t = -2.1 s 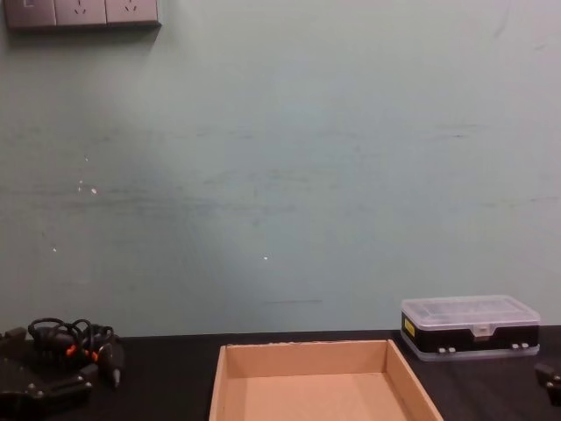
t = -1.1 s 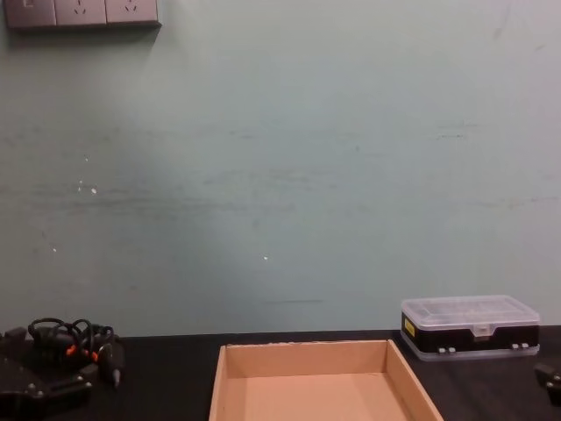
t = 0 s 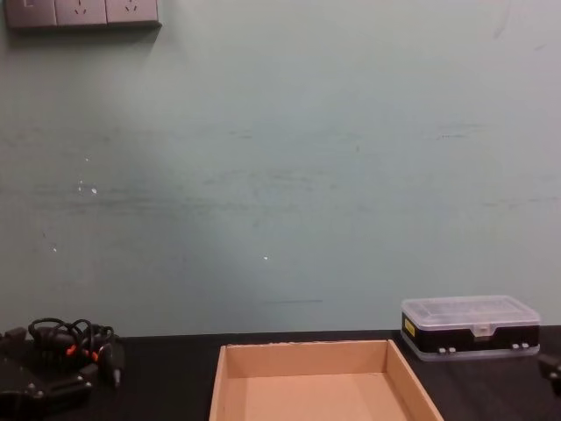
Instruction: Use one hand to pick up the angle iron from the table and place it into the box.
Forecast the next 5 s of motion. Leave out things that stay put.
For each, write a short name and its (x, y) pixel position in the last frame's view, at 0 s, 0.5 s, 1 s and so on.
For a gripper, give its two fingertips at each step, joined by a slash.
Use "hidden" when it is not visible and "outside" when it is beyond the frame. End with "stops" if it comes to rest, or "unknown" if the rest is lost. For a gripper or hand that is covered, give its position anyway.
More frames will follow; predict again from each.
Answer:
right black gripper: (543, 365)/(559, 329) (529, 344)/(559, 305) (516, 390)/(546, 328) outside outside outside outside outside outside outside outside

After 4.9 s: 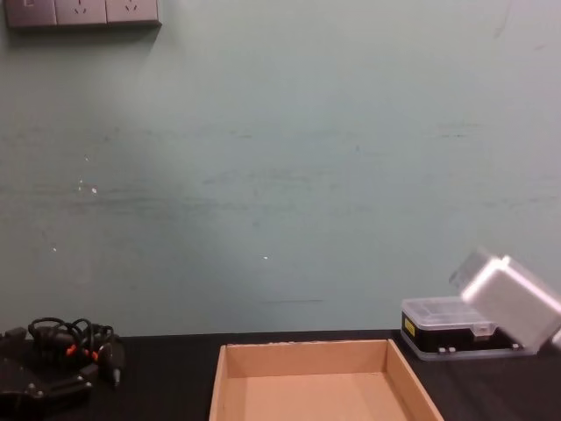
silver angle bracket: hidden (400, 371) (425, 303) (394, 342) (362, 381) (365, 403) (364, 414) stops
right black gripper: outside (361, 375)/(380, 344) (386, 294)/(412, 275) (354, 333)/(381, 315) (323, 372)/(350, 356) (329, 396)/(355, 379) (328, 399)/(366, 375) (339, 385)/(387, 357) (352, 367)/(410, 337) (364, 370)/(431, 346) (368, 419)/(437, 419)

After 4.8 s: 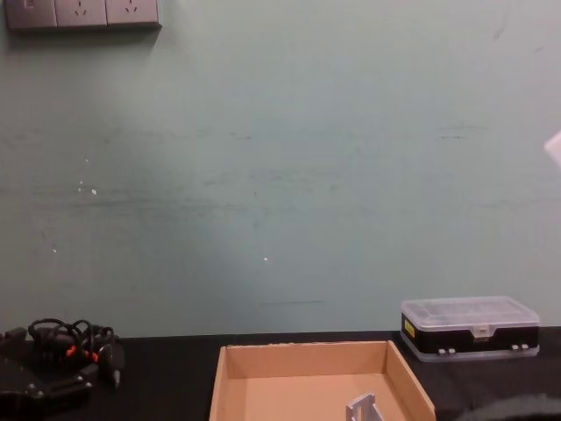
silver angle bracket: hidden hidden hidden hidden hidden hidden hidden (363, 393) (328, 393) (293, 394) (287, 398)
right black gripper: (368, 419)/(437, 419) outside outside outside outside outside outside (357, 377)/(366, 368) (323, 379)/(333, 370) (289, 380)/(300, 372) (282, 384)/(293, 376)

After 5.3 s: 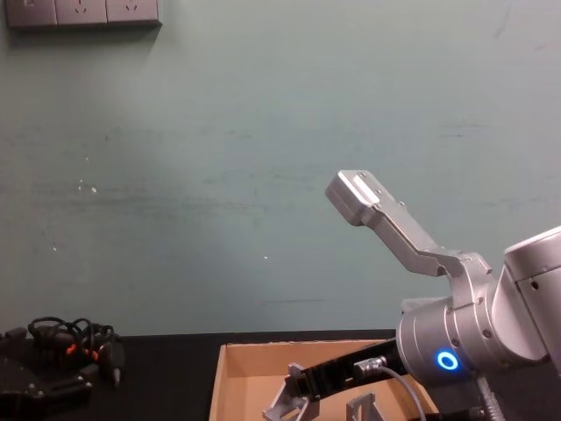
silver angle bracket: (293, 401) (298, 410) (303, 418) stops
right black gripper: (288, 387)/(299, 379) (285, 392)/(307, 380) (284, 391)/(318, 375) (301, 352)/(353, 325) (330, 360)/(386, 325) (352, 419)/(407, 375) outside outside outside outside outside

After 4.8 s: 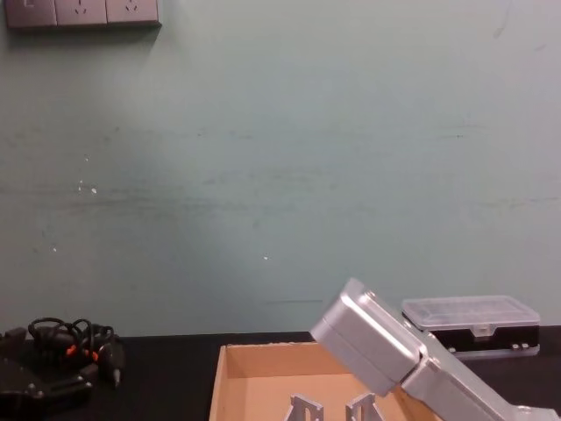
silver angle bracket: hidden hidden hidden hidden (374, 388) (382, 362) (369, 355) (357, 365) (345, 374) (337, 380) (337, 380)
right black gripper: outside outside outside outside (334, 386)/(361, 360) (346, 357)/(373, 340) (337, 348)/(366, 332) (335, 349)/(371, 330) (332, 350)/(375, 328) (353, 347)/(403, 320) (408, 338)/(467, 304)

